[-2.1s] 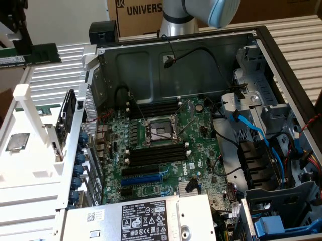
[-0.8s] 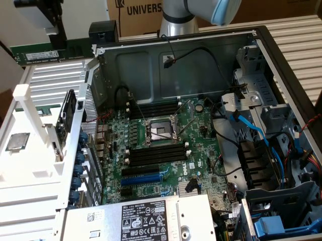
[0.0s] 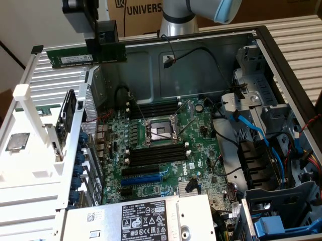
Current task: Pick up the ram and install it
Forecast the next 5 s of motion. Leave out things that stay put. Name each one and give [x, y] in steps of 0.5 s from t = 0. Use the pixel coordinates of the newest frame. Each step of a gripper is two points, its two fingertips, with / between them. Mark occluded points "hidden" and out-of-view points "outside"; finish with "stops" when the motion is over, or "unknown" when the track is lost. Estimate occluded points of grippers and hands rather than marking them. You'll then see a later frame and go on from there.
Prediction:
green RAM stick: [88, 55] [101, 61] [115, 67] [129, 72] [133, 78] [137, 84] [142, 91] [145, 95] stops
black robot gripper: [95, 53]/[95, 50] [109, 59]/[109, 56] [122, 65]/[123, 62] [136, 71]/[136, 68] [141, 77]/[141, 74] [145, 83]/[145, 80] [150, 89]/[150, 86] [153, 94]/[153, 91] stops

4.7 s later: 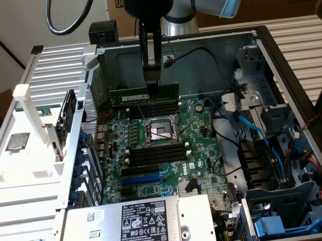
green RAM stick: [145, 95] [146, 95] [147, 97] [149, 103] [152, 108] [153, 113] [153, 117] [154, 121] [155, 126] [156, 130] [157, 135]
black robot gripper: [153, 94]/[153, 91] [154, 94]/[154, 91] [155, 96]/[155, 93] [157, 102]/[157, 99] [160, 108]/[160, 105] [161, 112]/[161, 109] [162, 116]/[162, 113] [163, 121]/[163, 118] [164, 125]/[164, 122] [165, 130]/[165, 127] [166, 134]/[166, 131]

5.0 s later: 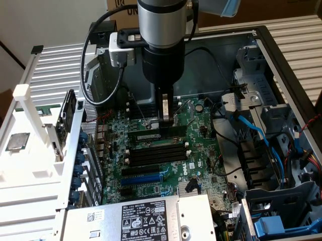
green RAM stick: [157, 135] [157, 137] [158, 140] [158, 142] [158, 144] [158, 146] stops
black robot gripper: [166, 134]/[166, 131] [166, 137]/[166, 134] [167, 140]/[167, 137] [168, 142]/[168, 139] [168, 144]/[168, 141] [168, 146]/[168, 143] stops

